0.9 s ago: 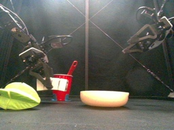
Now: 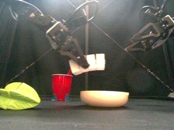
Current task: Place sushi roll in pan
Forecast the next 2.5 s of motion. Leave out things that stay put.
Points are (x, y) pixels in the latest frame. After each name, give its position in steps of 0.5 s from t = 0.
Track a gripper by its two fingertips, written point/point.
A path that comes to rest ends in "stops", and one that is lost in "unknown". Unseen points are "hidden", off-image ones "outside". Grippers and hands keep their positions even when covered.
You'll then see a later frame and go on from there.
white toy sushi roll: (87, 64) (102, 78) (102, 83) (103, 88) (103, 92) (104, 95)
left gripper: (88, 67)/(86, 67) (102, 83)/(100, 81) (102, 88)/(100, 86) (101, 94)/(100, 91) (103, 93)/(99, 92) (104, 93)/(99, 92)

